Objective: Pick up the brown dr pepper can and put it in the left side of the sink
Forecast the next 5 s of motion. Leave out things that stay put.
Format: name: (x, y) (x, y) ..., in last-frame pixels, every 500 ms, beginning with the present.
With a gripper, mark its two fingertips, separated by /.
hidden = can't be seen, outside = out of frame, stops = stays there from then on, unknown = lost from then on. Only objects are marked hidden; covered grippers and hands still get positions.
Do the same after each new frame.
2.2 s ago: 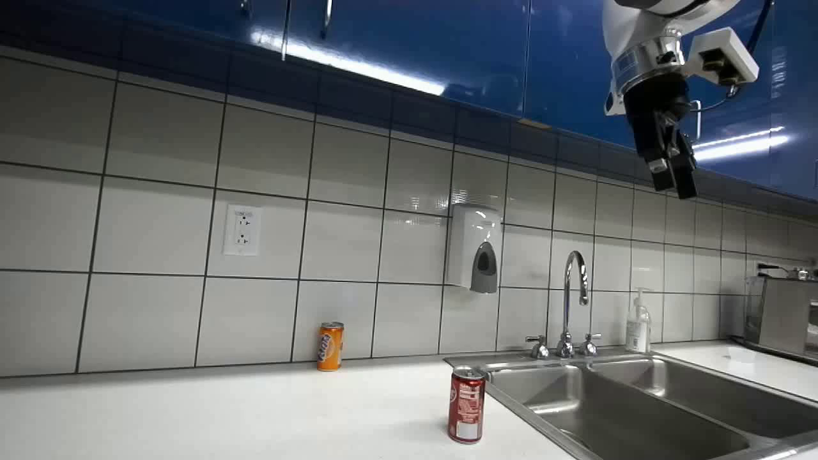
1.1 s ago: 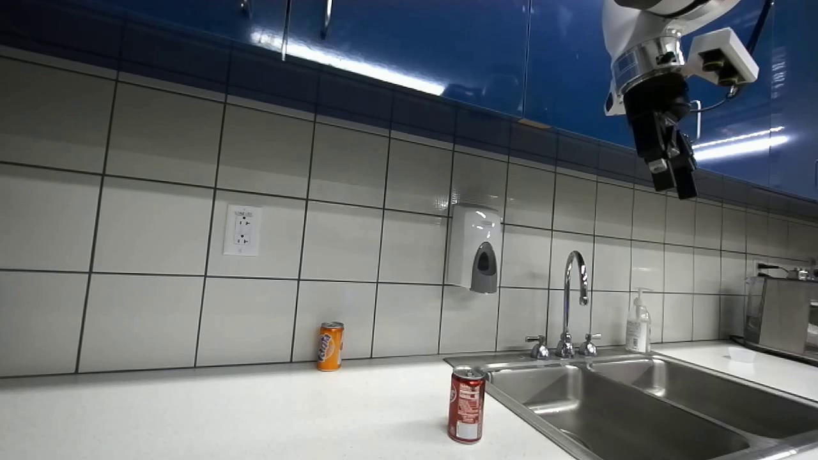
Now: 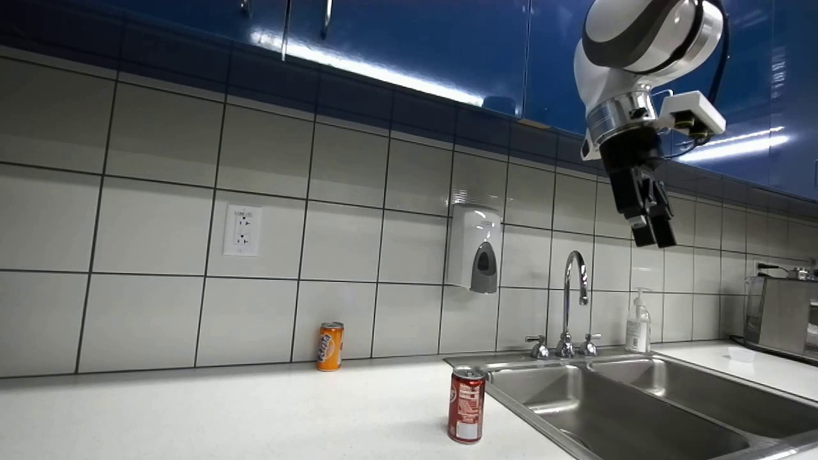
gripper: (664, 248)/(649, 246) (637, 292)/(624, 302) (602, 310)/(589, 323) (578, 336)/(561, 352) (544, 355)/(524, 372) (514, 357)/(490, 374) (503, 356)/(473, 372) (493, 365)/(462, 381) (491, 374)/(458, 391) (492, 382)/(456, 398) (491, 383)/(455, 399)

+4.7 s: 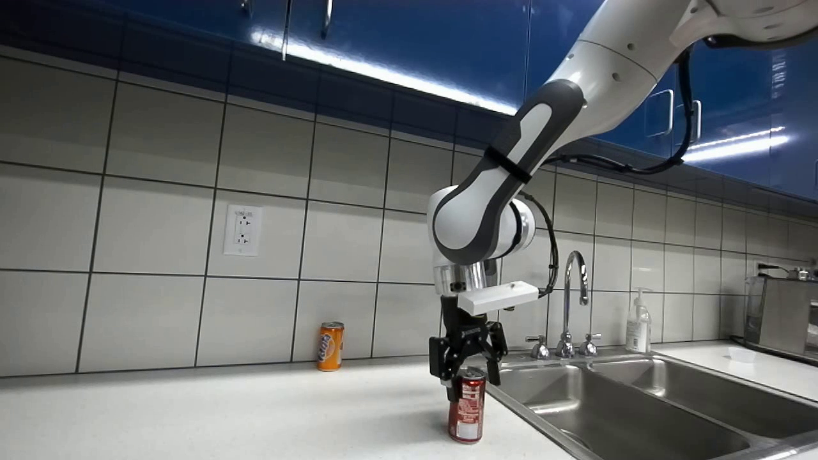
dark red Dr Pepper can: (467, 405) (467, 405) (467, 405) (476, 398) (485, 390) (500, 382) (554, 378) (614, 378) (654, 386) (650, 398) (636, 428)
gripper: (492, 383)/(456, 400) (492, 383)/(456, 400) (491, 387)/(457, 403) (482, 391)/(458, 403) (482, 388)/(458, 401) (513, 371)/(488, 382) (570, 368)/(542, 377) (630, 369)/(602, 378) (669, 376)/(641, 385) (663, 390)/(638, 400) (649, 418)/(626, 428)

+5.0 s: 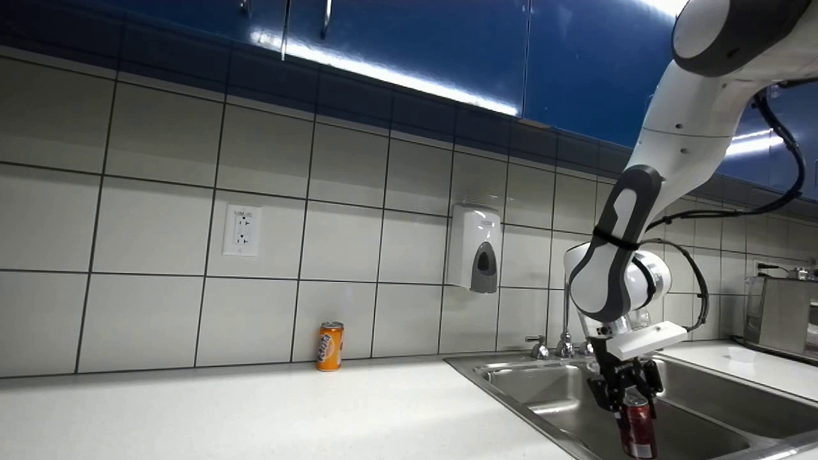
dark red Dr Pepper can: (636, 428) (615, 436) (593, 445) stops
gripper: (649, 418)/(626, 428) (630, 435)/(608, 446) (604, 441)/(583, 451) (600, 441)/(578, 451) (601, 442)/(579, 451) (604, 439)/(578, 450) (606, 431)/(573, 444) (601, 389)/(568, 400) (588, 367)/(556, 379) (556, 371)/(527, 385) (544, 366)/(513, 382)

